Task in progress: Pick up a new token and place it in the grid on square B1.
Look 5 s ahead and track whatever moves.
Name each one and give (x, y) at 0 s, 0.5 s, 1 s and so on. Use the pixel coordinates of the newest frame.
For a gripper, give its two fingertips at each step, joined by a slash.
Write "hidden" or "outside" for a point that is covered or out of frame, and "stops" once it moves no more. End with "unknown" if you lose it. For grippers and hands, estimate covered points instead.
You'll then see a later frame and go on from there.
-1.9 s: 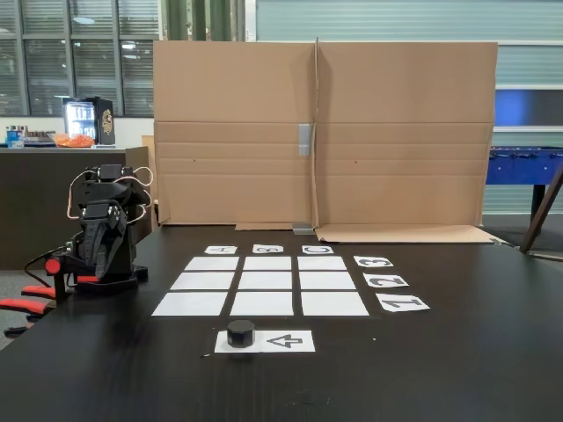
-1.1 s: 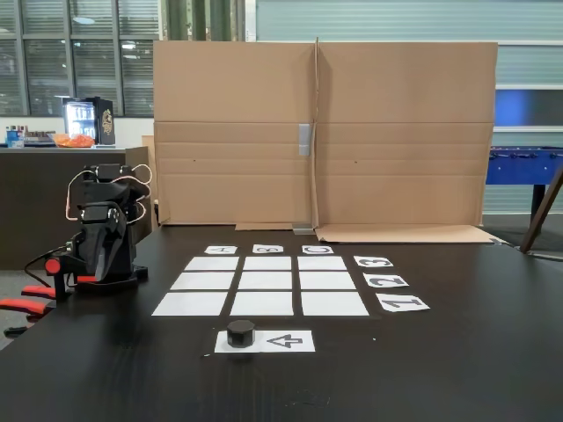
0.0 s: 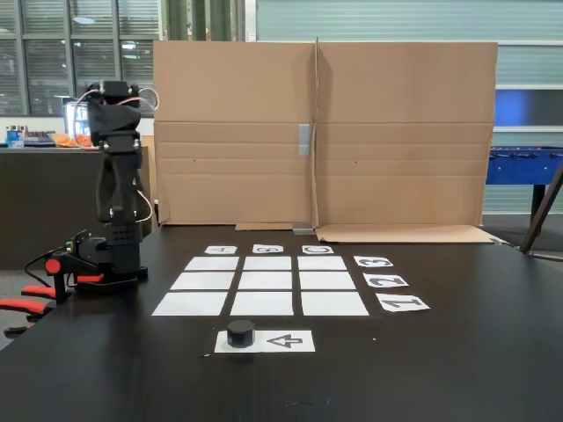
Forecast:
black robot gripper: (121, 206)/(122, 211) (168, 222)/(172, 226) (208, 253)/(221, 255) (223, 286)/(238, 292) (226, 298)/(242, 305) (228, 310)/(247, 317) (230, 320)/(250, 330) (232, 327)/(251, 337) (233, 331)/(251, 340) stops

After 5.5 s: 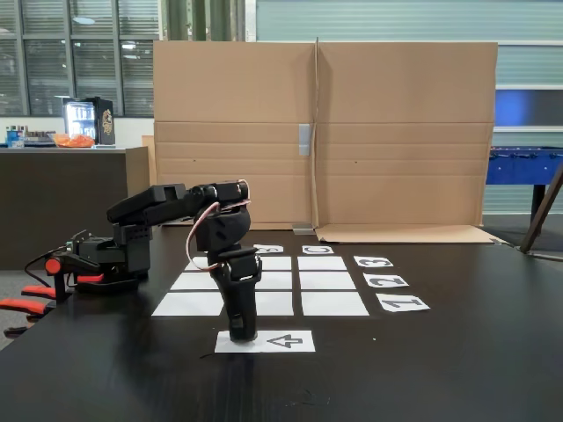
black cylindrical token: (243, 329) (237, 289) (250, 241) (263, 206) (261, 227) (257, 259) (256, 276) (255, 294) (258, 296) stops
black robot gripper: (236, 331)/(250, 338) (230, 295)/(246, 298) (243, 247)/(260, 246) (255, 215)/(273, 207) (253, 232)/(271, 230) (248, 261)/(265, 264) (247, 278)/(264, 282) (246, 295)/(263, 301) (250, 298)/(267, 303) (250, 299)/(267, 304) (251, 293)/(271, 299)

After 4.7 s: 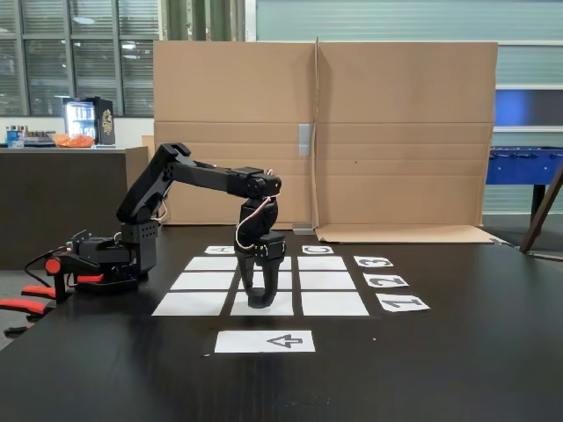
black robot gripper: (251, 299)/(267, 304) (251, 290)/(274, 296) (250, 276)/(278, 283) (246, 244)/(275, 246) (230, 207)/(255, 199) (177, 203)/(191, 199) (123, 198)/(127, 200) (98, 186)/(97, 189) (92, 168)/(91, 171) (94, 194)/(94, 197) (102, 249)/(103, 253)

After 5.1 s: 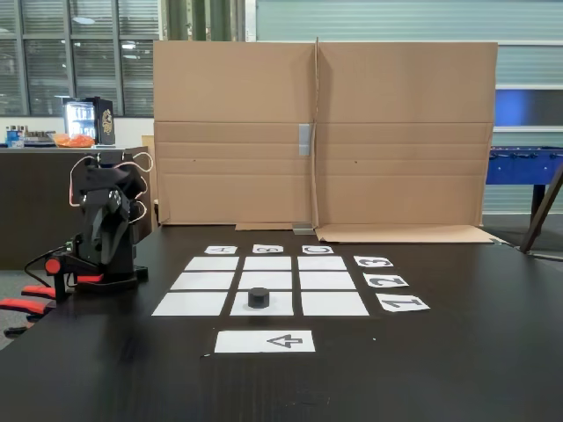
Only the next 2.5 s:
black robot gripper: (104, 260)/(105, 265) (106, 272)/(106, 276) stops

